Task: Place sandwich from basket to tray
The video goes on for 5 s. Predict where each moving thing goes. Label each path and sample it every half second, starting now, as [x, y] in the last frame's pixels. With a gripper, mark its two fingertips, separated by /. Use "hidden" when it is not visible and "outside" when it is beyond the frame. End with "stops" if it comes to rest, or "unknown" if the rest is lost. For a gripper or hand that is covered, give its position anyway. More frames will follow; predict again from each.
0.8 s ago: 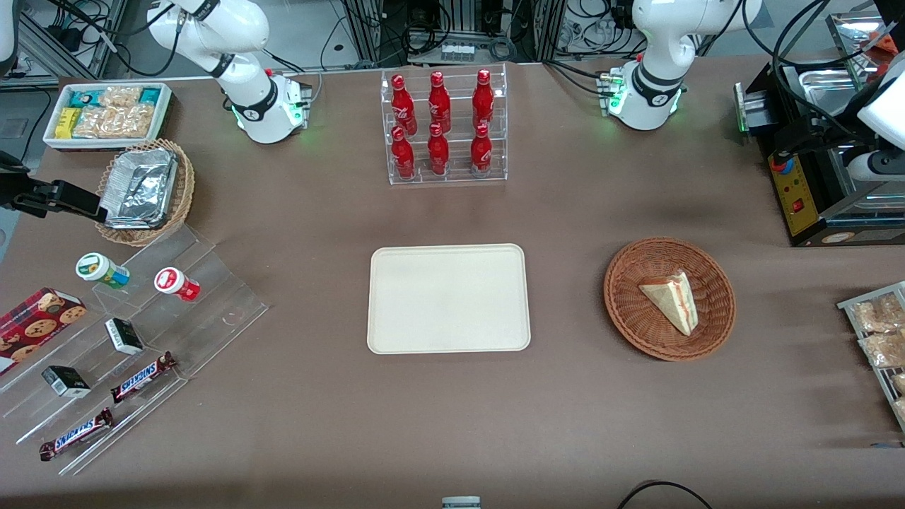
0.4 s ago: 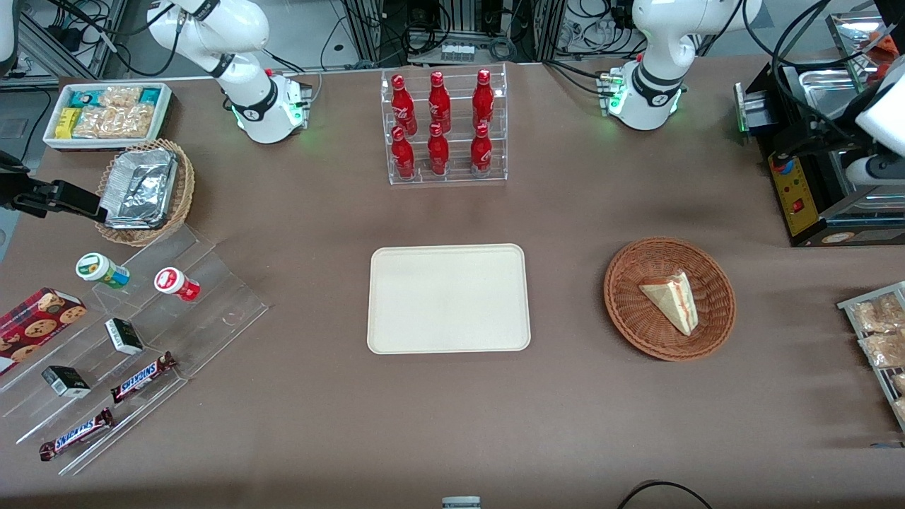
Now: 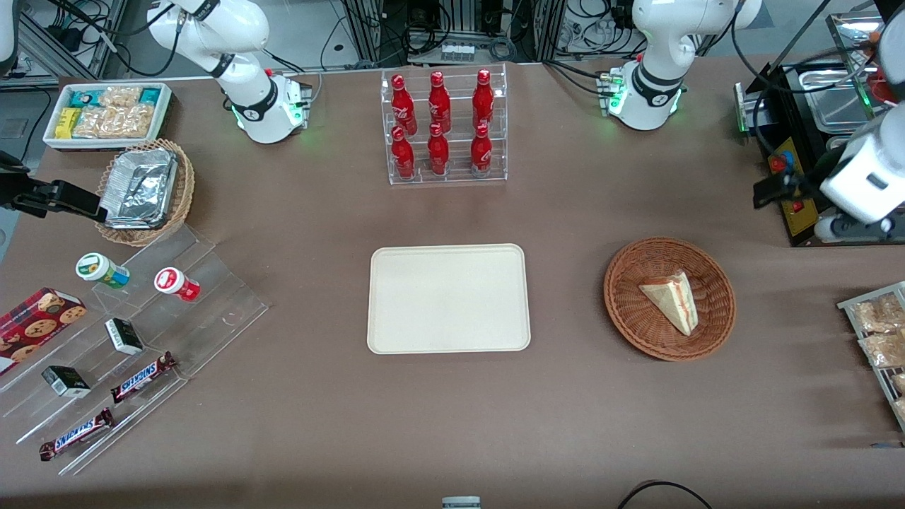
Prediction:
triangular sandwich: [673, 300] [673, 300] [673, 300] [673, 300] [673, 300] [673, 300] [677, 297] [633, 278] [560, 279] [480, 286] [452, 287]
gripper: [758, 202]/[815, 201] [721, 255]/[764, 239] [697, 276]/[727, 251] [662, 285]/[690, 261] [659, 288]/[686, 265] [661, 296]/[683, 277] [671, 291]/[678, 285] [634, 258]/[643, 253] [549, 252]/[561, 249] [470, 262]/[481, 260] [445, 270]/[455, 269]

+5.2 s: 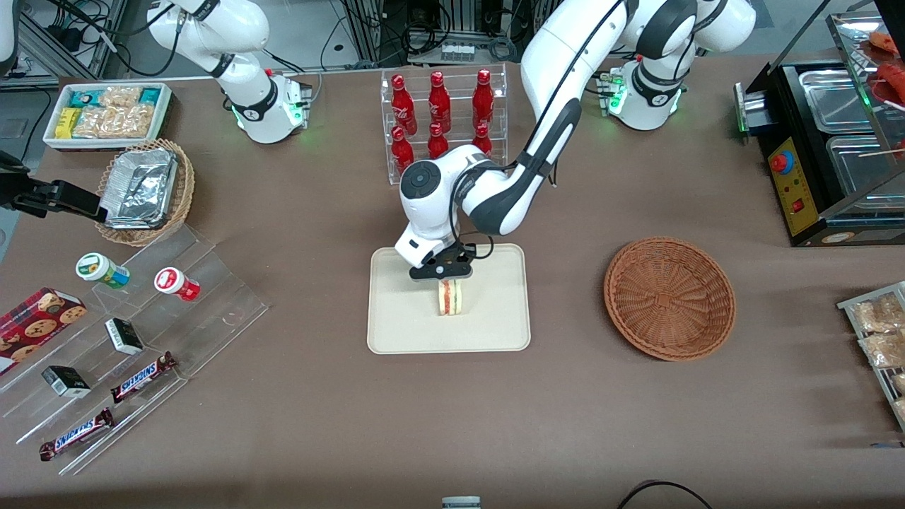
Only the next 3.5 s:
gripper: [446, 271]/[456, 270] [443, 273]/[460, 271] [428, 276]/[465, 273] [460, 265]/[504, 255] [549, 220]/[602, 208] [694, 156]/[757, 153] [772, 135]/[837, 135] [773, 138]/[838, 138]

